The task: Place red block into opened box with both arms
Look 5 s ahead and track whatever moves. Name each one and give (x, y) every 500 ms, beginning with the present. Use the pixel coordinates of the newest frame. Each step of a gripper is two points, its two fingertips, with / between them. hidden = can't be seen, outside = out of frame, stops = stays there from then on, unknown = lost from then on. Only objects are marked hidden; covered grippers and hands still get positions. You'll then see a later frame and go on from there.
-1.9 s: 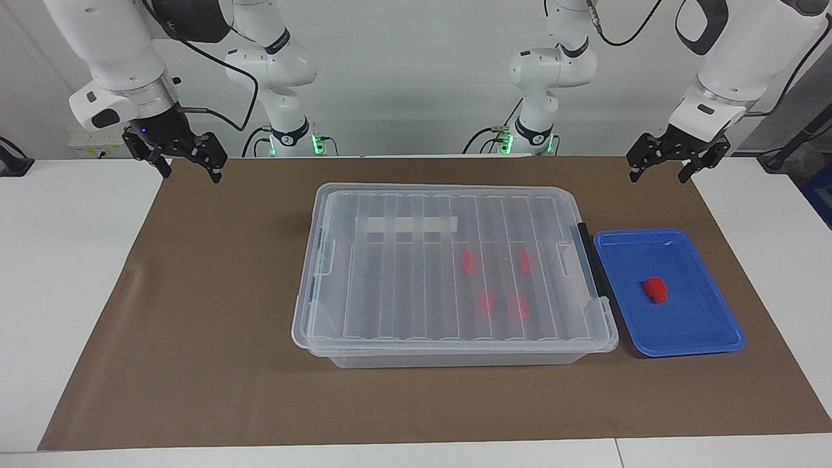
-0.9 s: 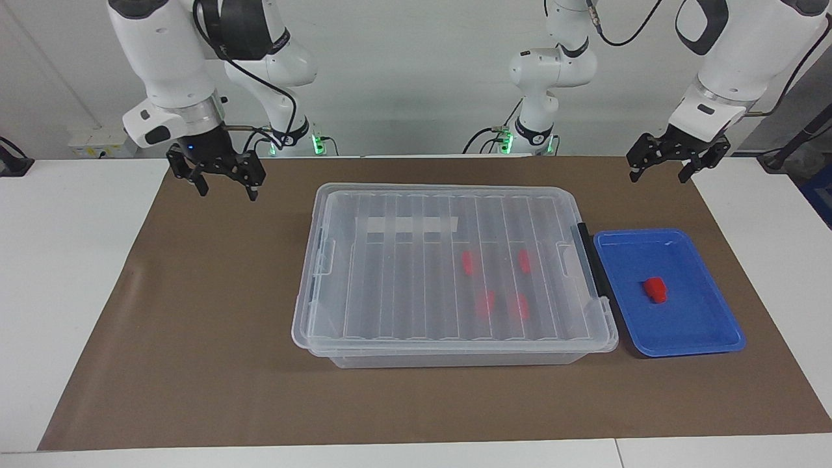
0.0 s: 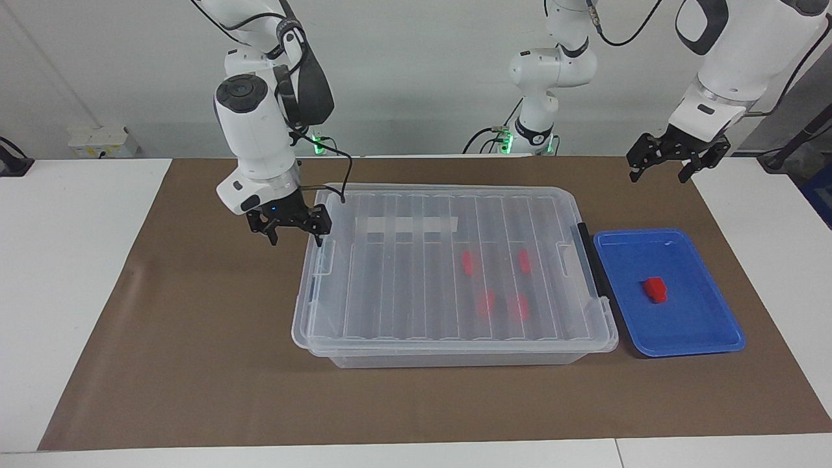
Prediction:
clear plastic lid: (450, 266) (450, 266) (450, 266) (434, 266) (406, 266) (370, 266) (335, 266) stops
robot's left gripper: (636, 178)/(682, 179) (636, 178)/(682, 179) (636, 178)/(682, 179) (636, 178)/(682, 179) (639, 175)/(684, 175) (690, 179)/(731, 172) (678, 226)/(713, 215) (662, 277)/(694, 268) (641, 289)/(673, 282) (639, 289)/(671, 285) (646, 290)/(659, 288)
robot's right gripper: (276, 242)/(318, 244) (280, 250)/(321, 251) (277, 251)/(318, 251) (258, 255)/(300, 255) (226, 260)/(270, 257) (191, 262)/(236, 255) (158, 263)/(205, 251) (154, 263)/(200, 251) (164, 240)/(211, 235) (168, 213)/(215, 217) (167, 184)/(215, 189)

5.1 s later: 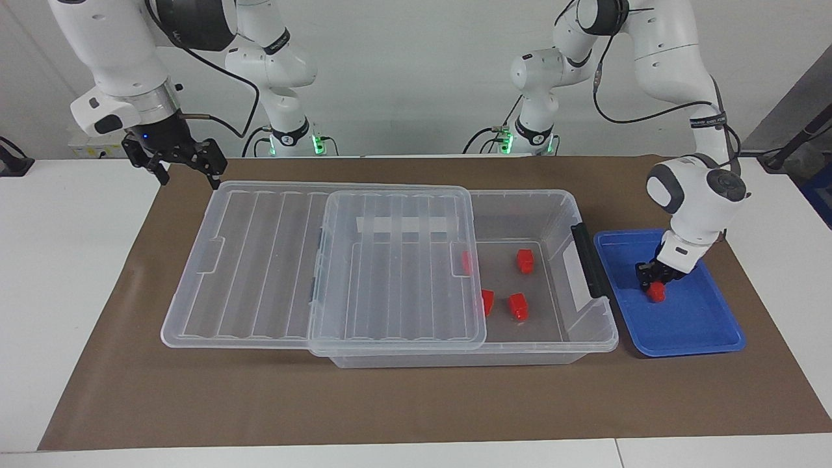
red block: (655, 289) (659, 270) (629, 249) (569, 254) (542, 260) (516, 250) (510, 266) (506, 274) stops
robot's left gripper: (645, 289)/(658, 287) (656, 266)/(668, 264) (609, 246)/(621, 241) (554, 255)/(564, 247) (526, 262)/(537, 255) (504, 252)/(515, 247) (499, 267)/(510, 263) (496, 276)/(507, 272) (491, 277)/(514, 269) (489, 274)/(519, 264) (495, 257)/(527, 246)
robot's right gripper: (167, 181)/(215, 186) (175, 176)/(223, 180) (179, 176)/(227, 179) (179, 176)/(227, 179) (179, 177)/(227, 180) (186, 177)/(232, 180) (187, 177)/(233, 181) (187, 177)/(233, 181) (188, 177)/(234, 181) (187, 178)/(233, 182) (182, 191)/(226, 195)

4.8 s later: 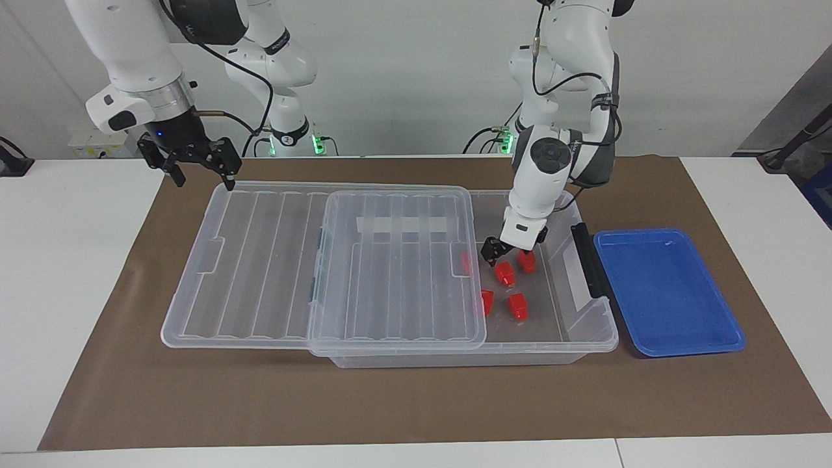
clear plastic lid: (329, 266) (329, 266) (329, 266) (329, 266) (337, 266) (358, 266) (388, 266) (421, 266) (441, 266) (449, 266) (451, 266)
robot's left gripper: (492, 264)/(523, 254) (514, 236)/(547, 223) (578, 214)/(614, 202) (628, 206)/(662, 193) (623, 202)/(664, 198) (613, 200)/(656, 199) (614, 196)/(658, 198) (612, 196)/(656, 199) (610, 195)/(654, 198) (623, 179)/(668, 185) (622, 179)/(669, 185)
robot's right gripper: (183, 183)/(230, 187) (173, 219)/(207, 224) (171, 254)/(171, 254) (169, 283)/(169, 283) (179, 288)/(180, 288) (208, 285)/(208, 285) (237, 282)/(237, 282) (273, 278)/(273, 278) (291, 274)/(291, 274) (297, 273)/(298, 273) (300, 272)/(300, 272)

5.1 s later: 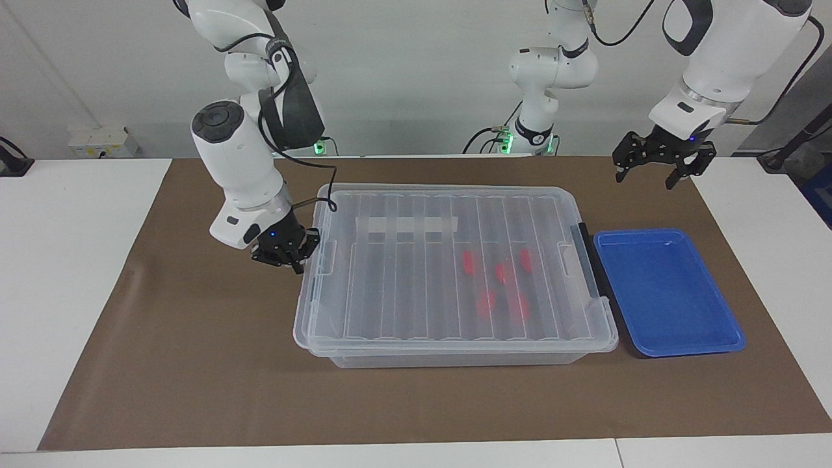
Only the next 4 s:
robot's left gripper: (622, 179)/(668, 185) (625, 179)/(671, 184) (620, 179)/(667, 185) (600, 176)/(646, 185) (594, 174)/(640, 183) (594, 173)/(640, 182) (594, 173)/(640, 182) (595, 173)/(641, 181) (603, 173)/(649, 181)
robot's right gripper: (299, 270)/(299, 270) (260, 245)/(260, 245) (201, 215)/(235, 218) (172, 184)/(218, 191) (173, 181)/(219, 187) stops

